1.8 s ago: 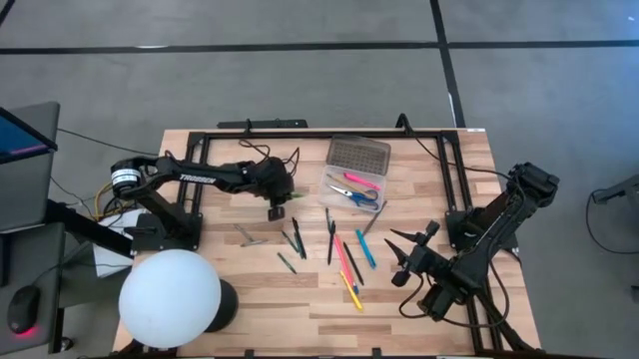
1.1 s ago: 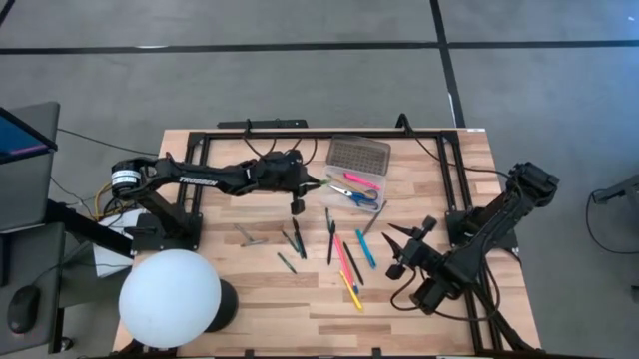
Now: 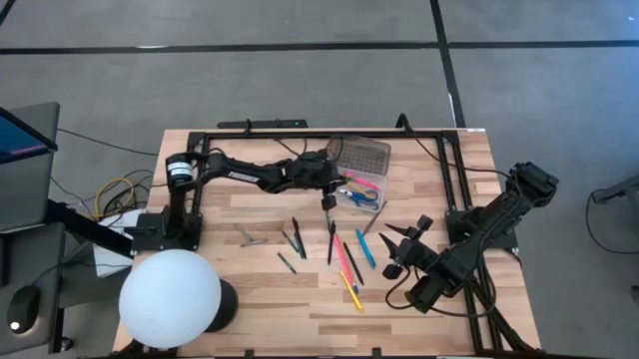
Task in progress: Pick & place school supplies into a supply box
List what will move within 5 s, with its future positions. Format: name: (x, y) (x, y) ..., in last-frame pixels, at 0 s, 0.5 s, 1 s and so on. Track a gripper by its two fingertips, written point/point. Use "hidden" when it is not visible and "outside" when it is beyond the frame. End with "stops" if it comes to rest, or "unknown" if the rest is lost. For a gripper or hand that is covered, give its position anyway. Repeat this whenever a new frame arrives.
robot's left gripper: (346, 179)/(347, 181) (346, 174)/(348, 180) (341, 200)/(340, 208) (306, 222)/(304, 229) (287, 216)/(287, 223) stops
robot's right gripper: (380, 233)/(385, 225) (380, 233)/(385, 225) (380, 228)/(386, 221) (376, 215)/(382, 209) (364, 222)/(368, 216) (367, 227)/(368, 225) (363, 226)/(363, 226) (360, 230)/(360, 230) (376, 232)/(376, 232) (399, 233)/(402, 226) (403, 236)/(408, 226)

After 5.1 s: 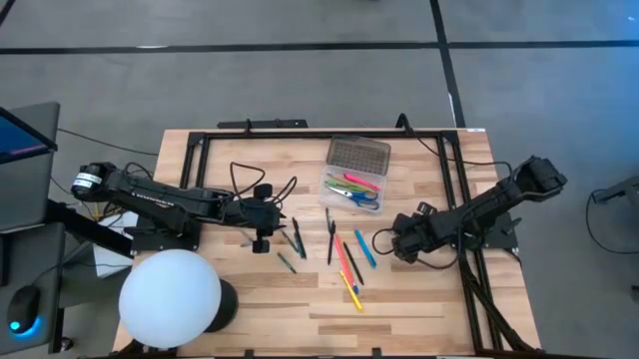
robot's right gripper: (404, 236)/(409, 227) (401, 236)/(405, 228) (402, 242)/(406, 234) (403, 242)/(407, 235) (405, 243)/(406, 241) (406, 244)/(406, 243) (409, 247)/(409, 247) (397, 247)/(397, 247) (371, 215)/(371, 215) (352, 188)/(352, 187) (349, 184)/(350, 180)

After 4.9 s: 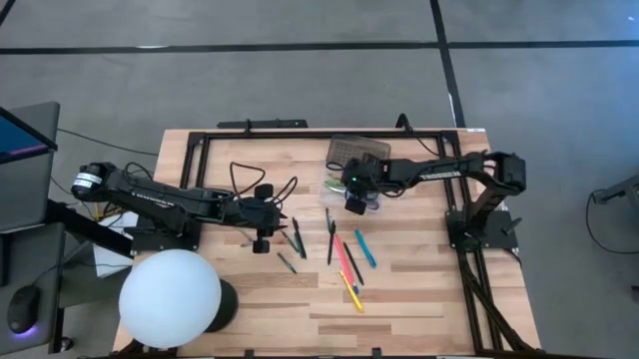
robot's left gripper: (287, 218)/(287, 225) (285, 219)/(285, 226) (286, 225)/(285, 231) (290, 232)/(288, 238) (261, 232)/(261, 238) (259, 237)/(259, 243) (257, 241)/(257, 247) (255, 242)/(255, 248) (258, 241)/(258, 247) stops
robot's right gripper: (349, 185)/(351, 182) (352, 187)/(354, 180) (355, 217)/(356, 209) (362, 251)/(361, 243) stops

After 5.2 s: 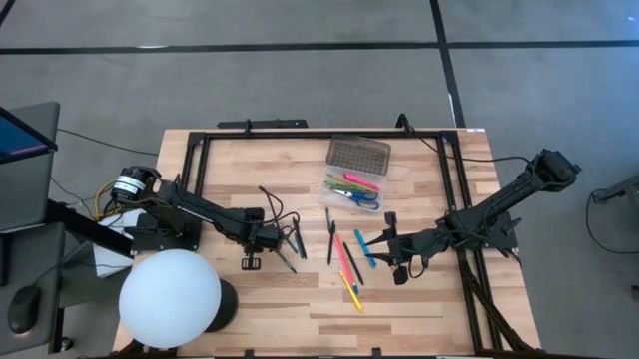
robot's left gripper: (261, 242)/(261, 243) (262, 242)/(262, 243) (264, 241)/(264, 242) (282, 234)/(282, 236) (322, 209)/(322, 210) (341, 187)/(341, 188) (343, 180)/(344, 184) (330, 188)/(330, 196) (299, 220)/(298, 225) (276, 218)/(276, 224) (272, 215)/(272, 220)
robot's right gripper: (365, 255)/(363, 247) (365, 255)/(363, 247) (365, 255)/(363, 247) (365, 255)/(363, 247) (365, 255)/(363, 246) (365, 255)/(364, 246) (366, 255)/(364, 246) (366, 254)/(365, 246) (365, 251)/(365, 244) (355, 242)/(357, 236) (356, 244)/(360, 239)

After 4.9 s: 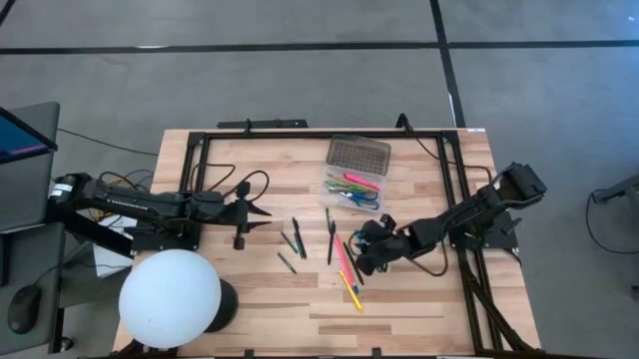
blue marker: (365, 248) hidden hidden hidden hidden hidden hidden hidden (353, 203) hidden hidden
robot's right gripper: (355, 245)/(358, 239) (359, 246)/(363, 240) (365, 246)/(370, 241) (373, 251)/(374, 249) (373, 252)/(374, 250) (373, 253)/(375, 250) (373, 253)/(374, 251) (372, 246)/(373, 243) (358, 203)/(359, 201) (358, 181)/(360, 178) (355, 182)/(356, 179)

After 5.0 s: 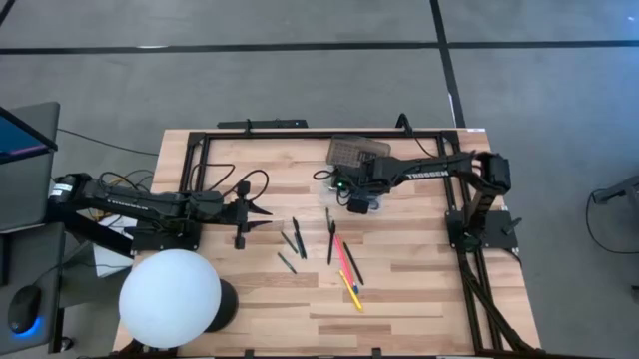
robot's left gripper: (272, 215)/(272, 220) (272, 215)/(272, 220) (272, 215)/(272, 220) (272, 215)/(272, 221) (271, 217)/(270, 222) (262, 209)/(263, 214) (253, 218)/(254, 222) (245, 225)/(247, 228) (246, 228)/(248, 232) stops
robot's right gripper: (355, 182)/(356, 179) (355, 182)/(356, 179) (355, 185)/(356, 182) (355, 184)/(357, 179) (356, 190)/(357, 182) (354, 218)/(355, 210) (369, 234)/(372, 227) (377, 247)/(380, 240) (377, 247)/(380, 239) (375, 246)/(379, 239) (373, 242)/(377, 235)

